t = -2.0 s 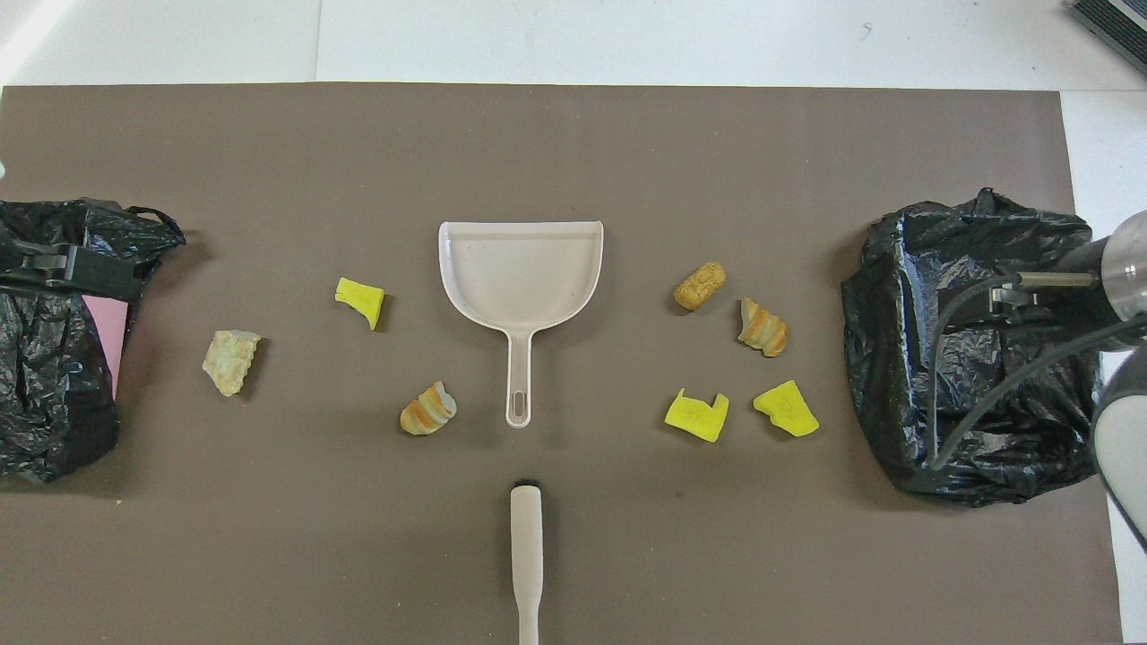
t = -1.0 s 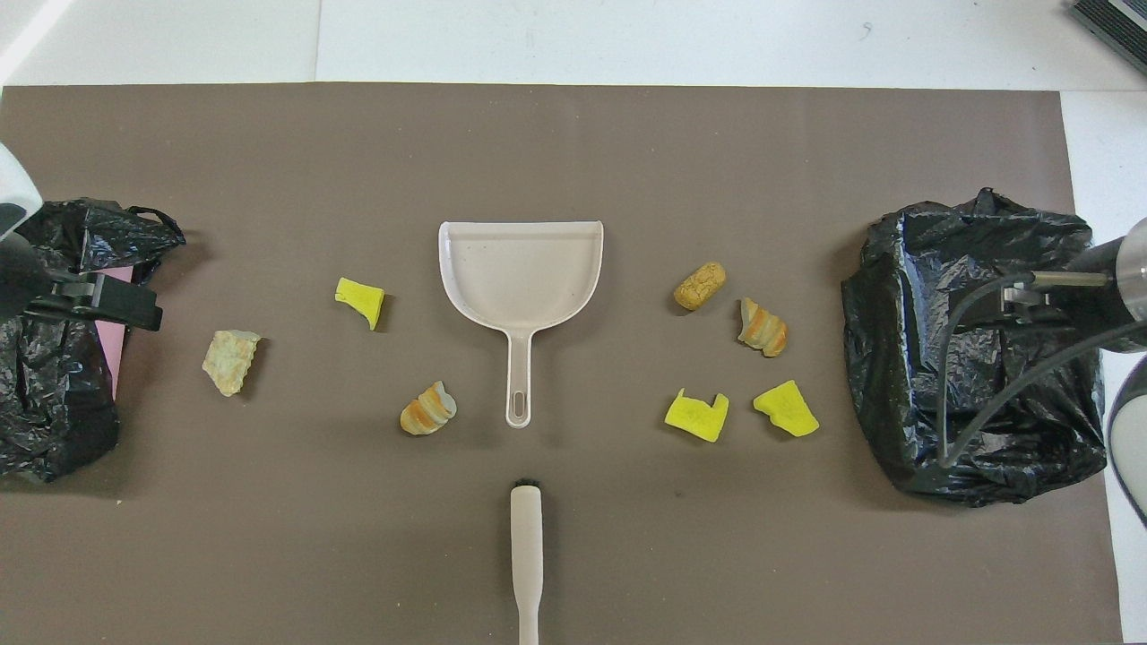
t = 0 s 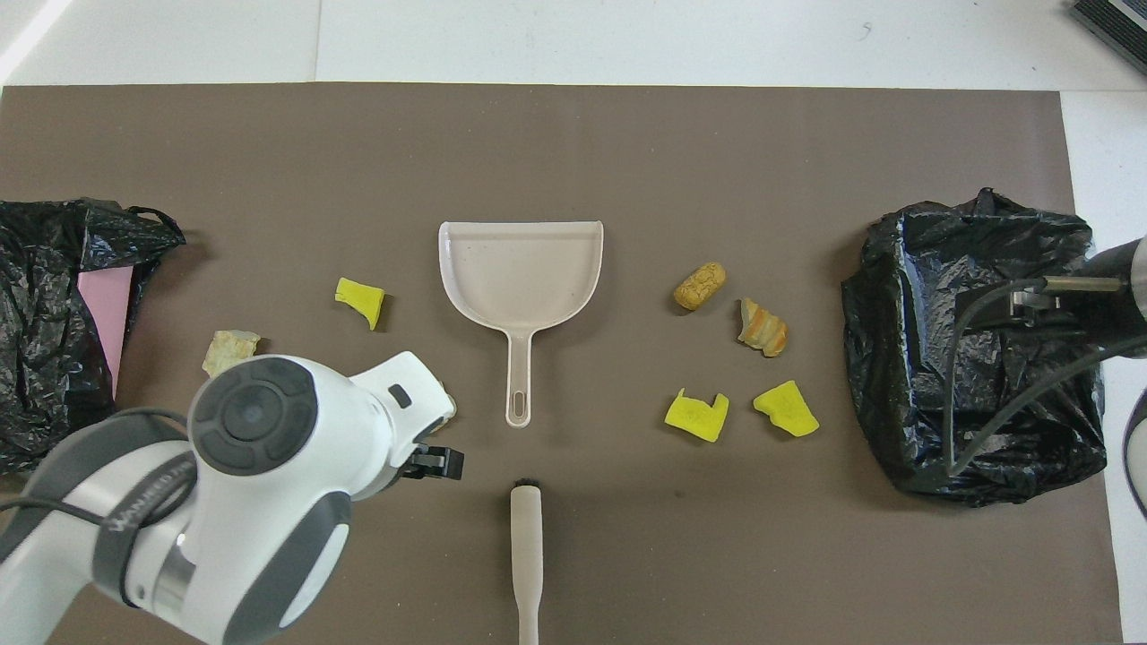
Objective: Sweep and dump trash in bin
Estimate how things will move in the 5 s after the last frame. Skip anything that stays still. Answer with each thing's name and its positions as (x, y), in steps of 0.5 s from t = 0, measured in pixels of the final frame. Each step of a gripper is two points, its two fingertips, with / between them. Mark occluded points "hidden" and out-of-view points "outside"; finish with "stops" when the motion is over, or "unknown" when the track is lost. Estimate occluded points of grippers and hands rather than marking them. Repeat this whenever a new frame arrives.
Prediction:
beige dustpan: (522, 308) (522, 308) (522, 308) (522, 308) (522, 308) (522, 308) (522, 308) (522, 308) (517, 293) (524, 275) (538, 280)
beige hand brush: (527, 588) (527, 588) (527, 588) (527, 588) (525, 588) (492, 577) (415, 546) (369, 516) (215, 444) (159, 412) (196, 403)
robot's left gripper: (438, 464)/(361, 456) (536, 550)/(465, 544) (562, 613)/(494, 607) (556, 633)/(501, 630) (536, 637)/(516, 637) (491, 622)/(472, 622) (419, 568)/(399, 571) (343, 517)/(323, 522) (220, 460)/(200, 465) (152, 442)/(132, 445) (228, 430)/(210, 430)
robot's right gripper: (1067, 331)/(962, 322) (1011, 315)/(912, 309) (801, 322)/(713, 316) (626, 363)/(549, 353) (567, 363)/(497, 358) (557, 354)/(489, 352) (556, 362)/(497, 361) (534, 363)/(512, 363) (535, 353)/(513, 353) (579, 329)/(558, 339) (623, 316)/(610, 335)

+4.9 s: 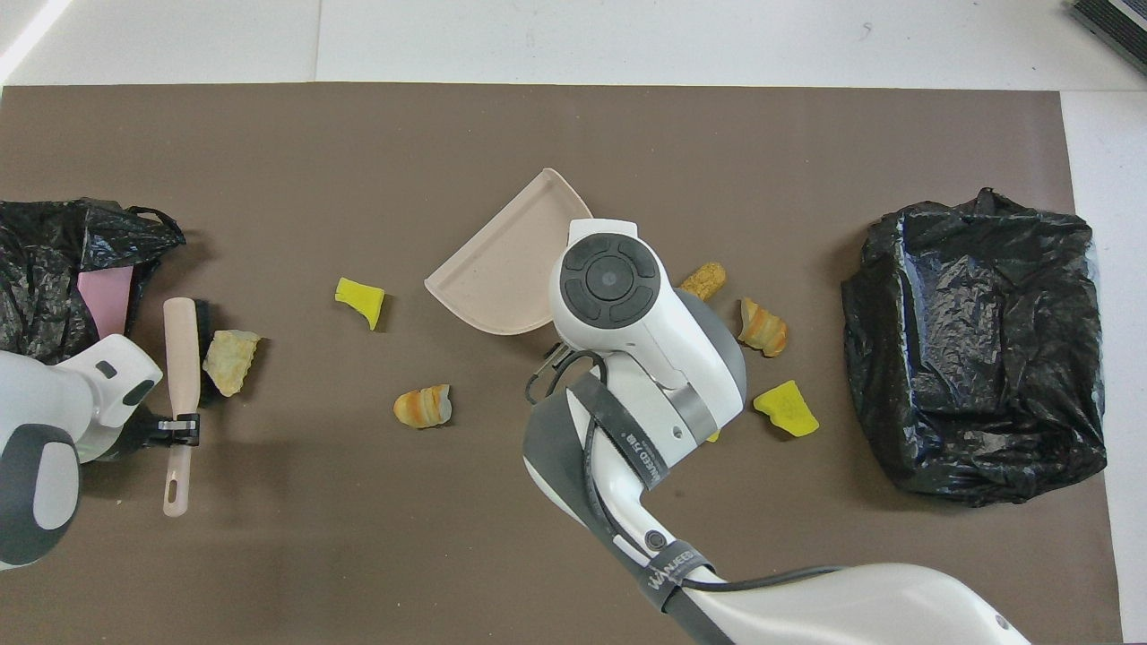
beige dustpan: (534, 276) (557, 301) (589, 369) (586, 381) (584, 387) (584, 387) (584, 387) (584, 387) (584, 387) (584, 387) (603, 368)
beige hand brush: (183, 405) (263, 393) (345, 408) (353, 422) (404, 443) (481, 455) (409, 372) (366, 341) (427, 400) (454, 430) (402, 405)
pale bread chunk: (231, 362) (307, 351) (403, 384) (403, 383) (446, 393) (531, 408) (545, 408) (542, 405) (541, 405) (546, 410) (566, 387)
small yellow sponge scrap: (360, 301) (360, 301) (425, 310) (423, 308) (422, 306) (423, 306) (423, 306) (423, 306) (497, 351) (526, 368) (548, 346)
striped croissant piece: (423, 407) (423, 407) (432, 408) (432, 408) (467, 420) (538, 442) (552, 446) (552, 446) (552, 446) (552, 446) (568, 424)
robot's left gripper: (213, 432)/(194, 433) (303, 429)/(286, 424) (341, 442)/(325, 435) (330, 436)/(312, 436) (403, 470)/(385, 470) (507, 495)/(490, 494) (423, 410)/(405, 412) (362, 368)/(346, 368) (416, 422)/(400, 418) (459, 465)/(442, 461) (391, 421)/(373, 423)
robot's right gripper: (617, 317)/(603, 334) (643, 332)/(637, 354) (658, 356)/(659, 379) (654, 362)/(656, 384) (654, 367)/(656, 389) (654, 368)/(657, 390) (654, 368)/(657, 390) (655, 369)/(657, 391) (656, 371)/(657, 393) (656, 372)/(658, 394) (665, 362)/(665, 384)

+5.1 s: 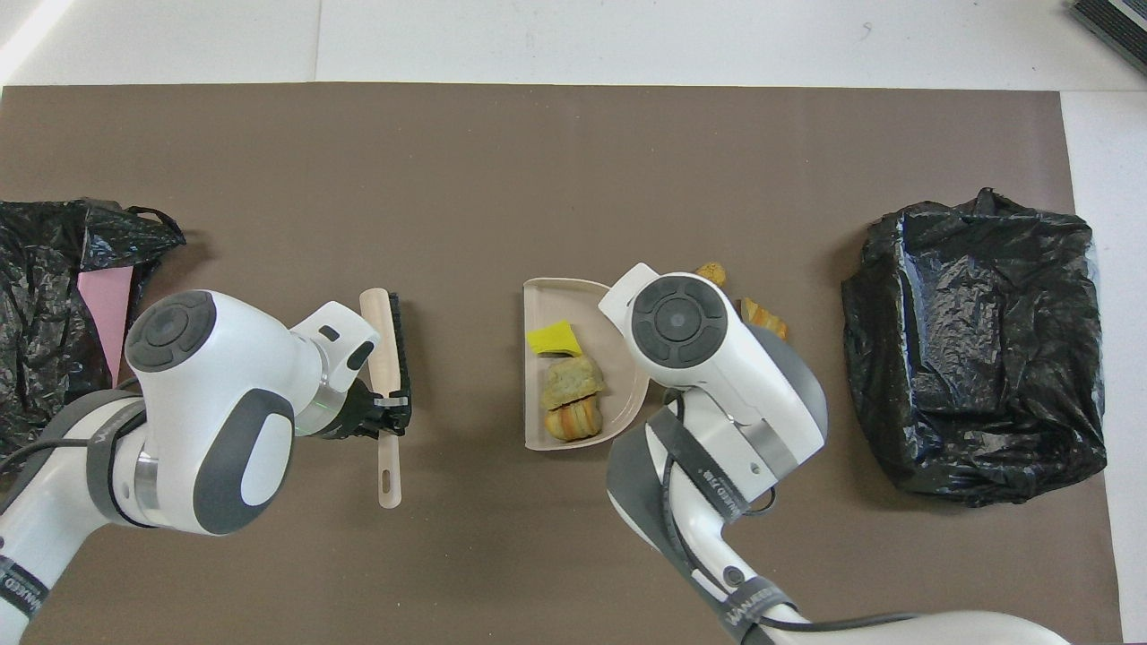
beige dustpan: (609, 362) (716, 341) (902, 326) (1021, 333) (1078, 347) (1081, 348) (1063, 357) (1064, 345) (1021, 297) (896, 253) (810, 234)
beige hand brush: (385, 396) (465, 472) (504, 518) stops
pale bread chunk: (572, 380) (681, 359) (864, 346) (983, 353) (1047, 363) (1044, 361) (970, 366) (938, 359) (936, 360) hidden hidden
small yellow sponge scrap: (554, 339) (656, 316) (839, 301) (961, 310) (1017, 325) (1014, 326) (955, 337) (943, 333) hidden hidden hidden
striped croissant piece: (573, 417) (680, 400) (861, 394) (978, 401) (1042, 410) (1036, 409) (977, 420) (956, 430) (962, 435) hidden (968, 439)
robot's left gripper: (397, 424)/(380, 427) (476, 493)/(458, 496) (524, 548)/(505, 551) (477, 461)/(413, 475) (367, 378)/(297, 389) (245, 335)/(169, 337) (177, 294)/(89, 292) (134, 280)/(42, 282) (175, 290)/(83, 286) (174, 298)/(80, 292) (175, 302)/(81, 296)
robot's right gripper: (686, 346)/(686, 369) (807, 316)/(809, 341) (1008, 305)/(1011, 332) outside outside outside outside outside outside (1032, 260)/(1021, 290) (809, 268)/(787, 288)

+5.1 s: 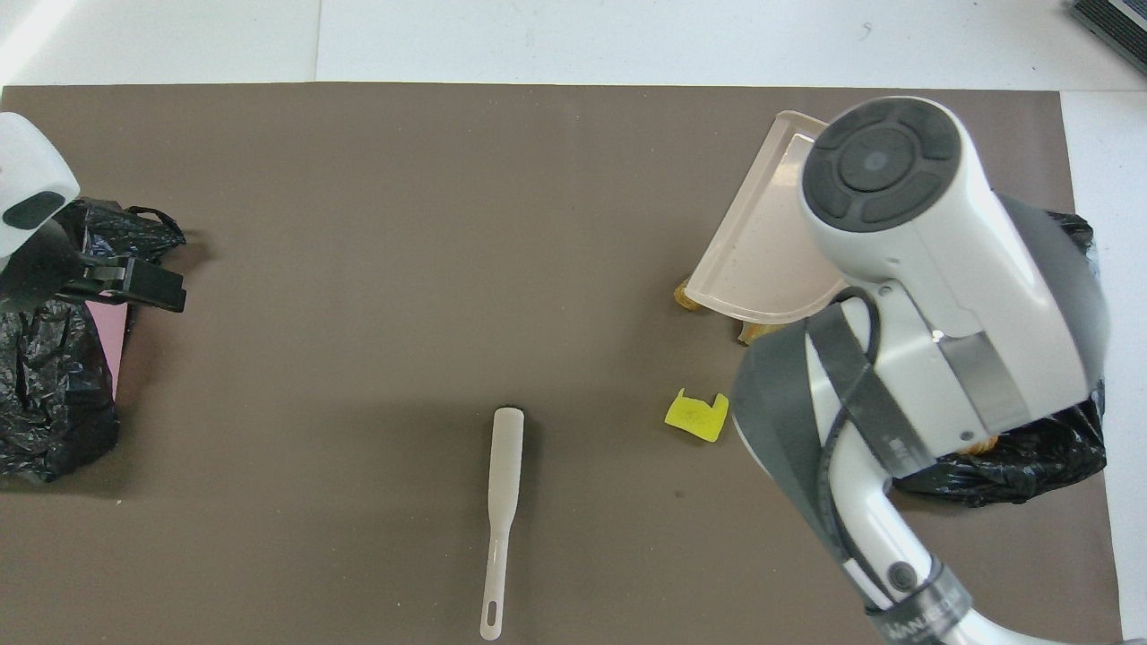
beige dustpan: (806, 233) (644, 215) (542, 259) (515, 280) (508, 286) (500, 290) stops
robot's left gripper: (175, 302)/(81, 296) (175, 302)/(81, 296) (176, 304)/(82, 298) (177, 305)/(83, 299) (176, 305)/(82, 299) (177, 305)/(83, 299) (183, 306)/(90, 299) (272, 295)/(185, 285) (415, 297)/(339, 289) (501, 322)/(431, 316) (529, 349)/(463, 346)
robot's right gripper: (791, 267)/(769, 286) (645, 287)/(621, 293) (539, 321)/(516, 320) (514, 339)/(491, 337) (511, 343)/(488, 343) (514, 348)/(486, 348) (514, 370)/(467, 371) (508, 490)/(453, 490) (522, 579)/(470, 574) (519, 601)/(468, 593) (503, 609)/(471, 601)

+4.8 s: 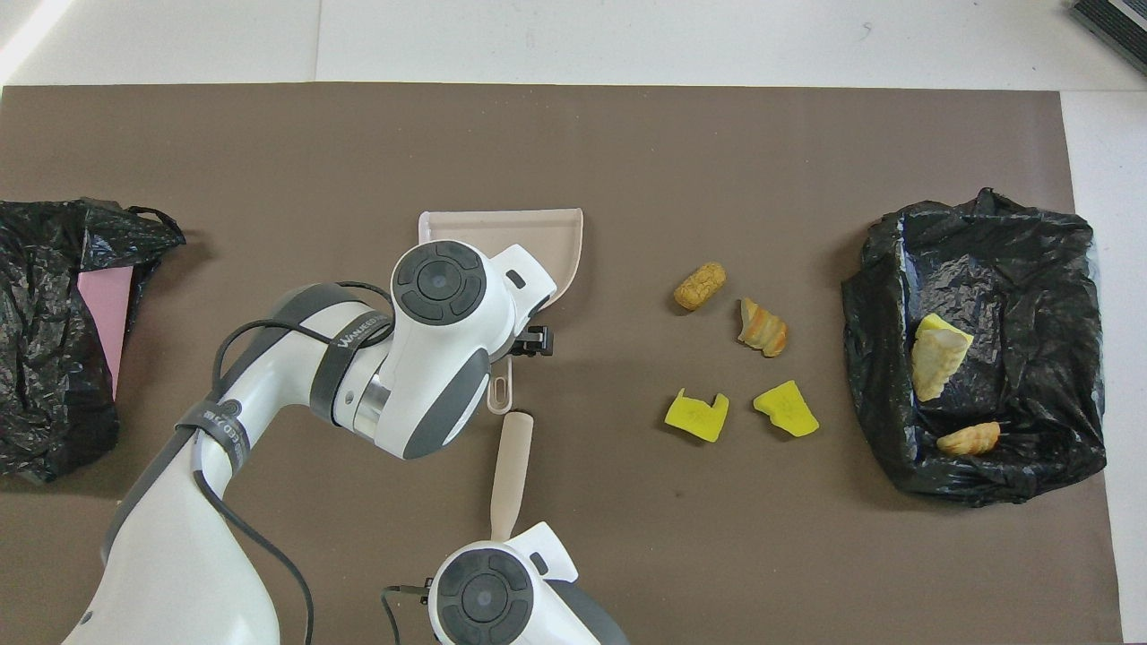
beige dustpan: (500, 296) (496, 292) (478, 283) (432, 265) (358, 259) (343, 270) (359, 297) (425, 374) (456, 398) (462, 403) (465, 404)
beige hand brush: (502, 525) (504, 526) (505, 527) (538, 533) (727, 506) (796, 502) (803, 501) (743, 487) (657, 473) (598, 481) (560, 462)
notched yellow sponge scrap: (697, 416) (697, 416) (697, 416) (697, 416) (697, 416) (697, 416) (697, 416) (694, 416) (641, 422) (576, 433) (528, 421)
angular yellow sponge scrap: (785, 408) (785, 408) (785, 408) (785, 408) (785, 408) (785, 408) (776, 404) (735, 384) (664, 362) (606, 353) (601, 355)
robot's left gripper: (527, 346)/(461, 343) (517, 354)/(475, 352) (472, 334)/(450, 334) (376, 324)/(353, 321) (290, 329)/(269, 318) (263, 338)/(250, 320) (267, 345)/(263, 323) (329, 387)/(329, 364) (373, 421)/(371, 398) (381, 425)/(379, 403) (387, 426)/(385, 404)
robot's right gripper: (509, 607)/(469, 599) (500, 602)/(477, 596) (498, 603)/(479, 597) (599, 617)/(578, 609) (746, 587)/(725, 579) (803, 574)/(782, 566) (813, 580)/(793, 572) (741, 557)/(721, 551) (653, 541)/(634, 535) (594, 556)/(575, 551) (530, 544)/(511, 540)

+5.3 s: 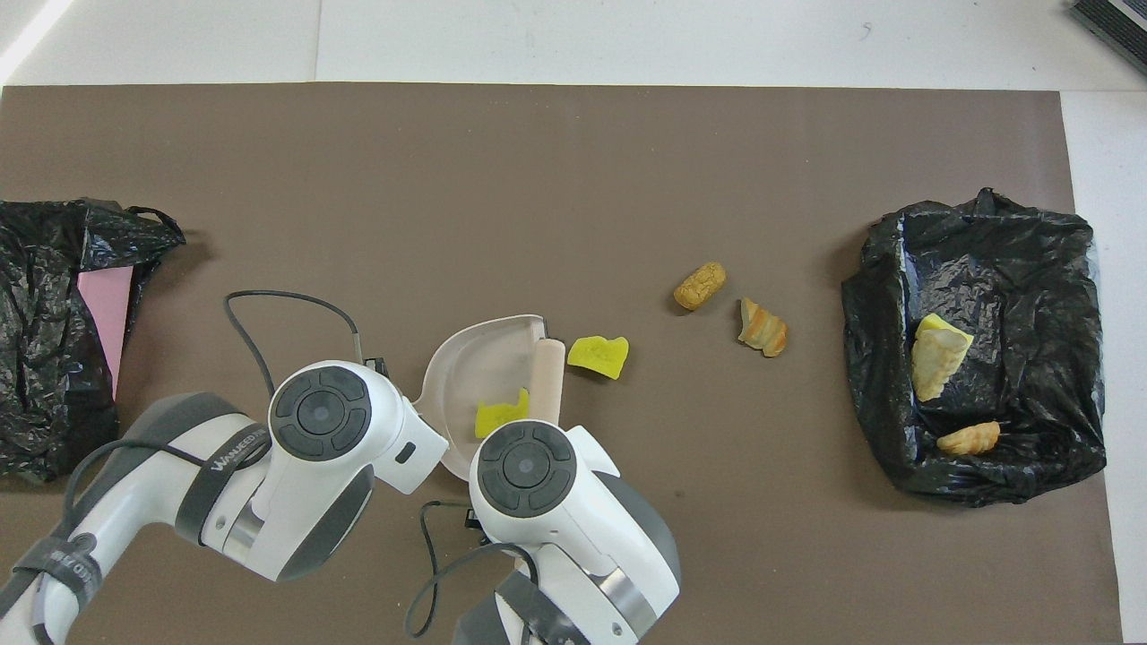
beige dustpan: (466, 405) (466, 396) (469, 393) (481, 392) stops
beige hand brush: (539, 451) (626, 405) (710, 385) (787, 370) (774, 382) (705, 402) (623, 432) (588, 436) (638, 374) (721, 285) (717, 276)
golden oval nugget: (699, 285) (699, 285) (699, 285) (699, 285) (692, 284) (669, 283) stops
striped pastry wedge: (762, 328) (762, 328) (762, 328) hidden hidden (664, 348) (579, 379) (532, 388) stops
notched yellow sponge scrap: (502, 414) (505, 405) (507, 401) (513, 396) (521, 401) (517, 403) (501, 411) (480, 420) stops
angular yellow sponge scrap: (599, 357) (599, 357) (599, 357) (599, 357) (599, 357) (587, 361) (535, 375) (488, 377) (480, 373) stops
robot's left gripper: (387, 426)/(385, 404) (389, 424)/(385, 403) (392, 425)/(387, 404) (403, 429)/(396, 408) (409, 437)/(402, 416) stops
robot's right gripper: (538, 534)/(518, 531) (625, 478)/(606, 475) (733, 443)/(713, 439) (799, 434)/(778, 431) (793, 440)/(773, 440) (709, 468)/(690, 470) (641, 501)/(623, 505) (598, 505)/(578, 510) (667, 438)/(647, 441) (753, 339)/(734, 344) (738, 338)/(721, 346)

